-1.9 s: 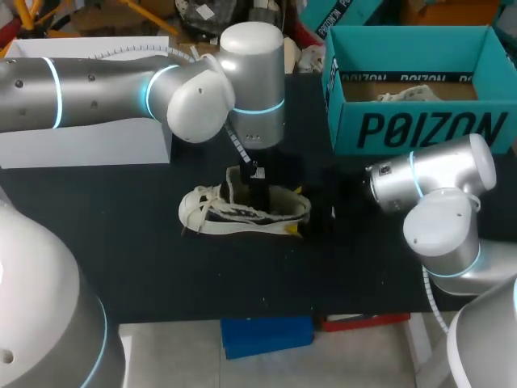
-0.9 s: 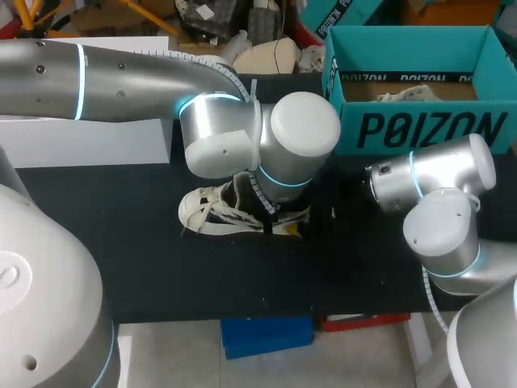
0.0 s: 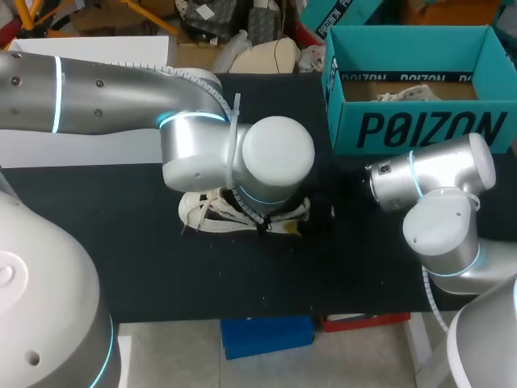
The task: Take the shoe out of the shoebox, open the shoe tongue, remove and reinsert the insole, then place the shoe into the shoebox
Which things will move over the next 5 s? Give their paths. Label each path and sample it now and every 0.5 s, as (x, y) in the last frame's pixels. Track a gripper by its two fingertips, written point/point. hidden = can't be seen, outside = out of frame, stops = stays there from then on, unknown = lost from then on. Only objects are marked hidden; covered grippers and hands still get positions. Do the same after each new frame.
blue and white insole: hidden hidden (250, 203) (253, 203) (257, 203) (260, 203) (262, 201) (265, 199) (274, 195) (295, 181) (287, 173)
robot's left gripper: (253, 206)/(255, 216) (251, 206)/(251, 211) (249, 201)/(250, 203) (252, 199)/(252, 201) (264, 204)/(264, 207) (273, 197)/(272, 213) (283, 197)/(282, 211) (292, 200)/(291, 203) (295, 197)/(295, 200) (319, 174)/(319, 177) (303, 161)/(303, 164)

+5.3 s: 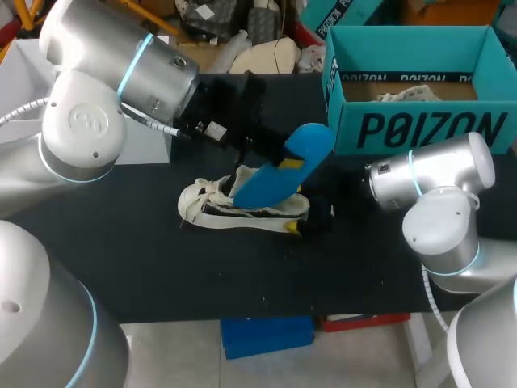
blue and white insole: (283, 168) (286, 158) (292, 140) (307, 116) (321, 106) stops
robot's left gripper: (303, 162)/(303, 165) (298, 139)/(298, 141) (297, 119)/(297, 121) (311, 92)/(311, 94) (326, 79)/(325, 82) stops
robot's right gripper: (284, 228)/(288, 202) (284, 228)/(288, 202) (284, 228)/(288, 202) (284, 228)/(288, 202) (284, 228)/(288, 202) (297, 232)/(300, 202) (298, 220)/(302, 190) (293, 220)/(297, 190) (289, 221)/(292, 190) (284, 227)/(288, 197) (276, 224)/(277, 192)

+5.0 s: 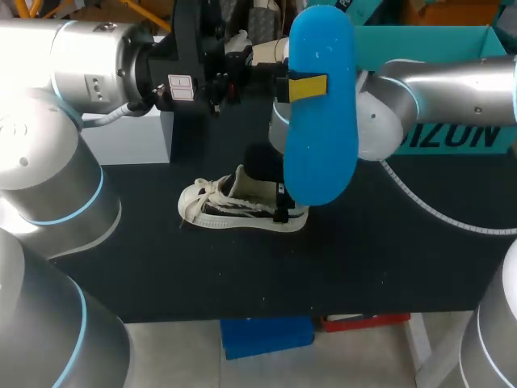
robot's right gripper: (276, 224)/(277, 192) (288, 219)/(288, 187) (292, 222)/(295, 189) (299, 225)/(304, 193) (301, 230)/(307, 199) (312, 219)/(314, 187) (292, 201)/(291, 169) (280, 189)/(277, 159) (267, 198)/(264, 168) (258, 201)/(259, 176) (259, 194)/(259, 190)

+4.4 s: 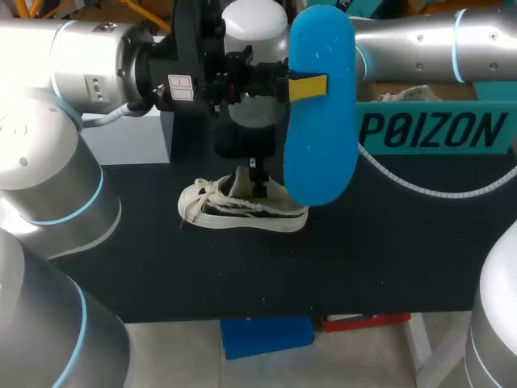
black and white sneaker: (242, 204) (243, 196) (244, 189) (245, 182) (258, 172) (272, 170) (275, 171) (278, 179) stops
robot's right gripper: (258, 201)/(258, 172) (259, 196)/(259, 188) (259, 192)/(259, 191) (264, 179)/(265, 178) (279, 167)/(280, 166) (291, 172)/(292, 172) (293, 172)/(294, 172) (291, 183)/(297, 182) (265, 173)/(300, 174) (267, 167)/(305, 168) (271, 143)/(301, 156)

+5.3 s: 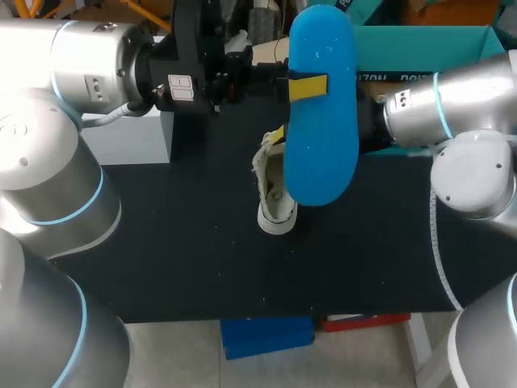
blue and white insole: (322, 107) (322, 107) (325, 107) (328, 145) (330, 158) (320, 208) (304, 242) (293, 257) (277, 263) (271, 244) (264, 225)
robot's left gripper: (326, 79)/(325, 82) (326, 79)/(325, 82) (329, 84)/(328, 88) (333, 135)/(332, 139) (335, 142)/(334, 145) (323, 205)/(322, 210) (306, 243)/(305, 248) (299, 267)/(298, 271) (284, 285)/(284, 288) (289, 296)/(288, 297) (268, 274)/(268, 275)
robot's right gripper: (273, 141)/(296, 160) (283, 133)/(293, 158) (288, 134)/(292, 158) stops

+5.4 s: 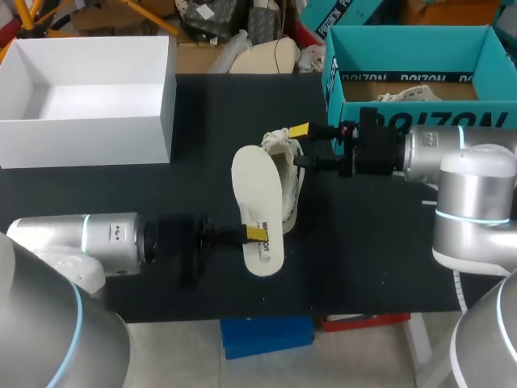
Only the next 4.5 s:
blue and white insole: (259, 209) (265, 182) (269, 159) stops
robot's left gripper: (266, 237)/(266, 238) (271, 197)/(271, 199) (275, 183)/(275, 185) (275, 183)/(275, 185) (275, 183)/(275, 185) (275, 183)/(275, 185) (275, 183)/(275, 185) (266, 176)/(260, 185) (255, 174)/(232, 181) (260, 182)/(228, 177)
robot's right gripper: (288, 134)/(292, 158) (288, 134)/(292, 158) (289, 134)/(292, 158) (286, 136)/(287, 162) (277, 150)/(279, 160) (270, 152)/(273, 161) (268, 157)/(268, 159) stops

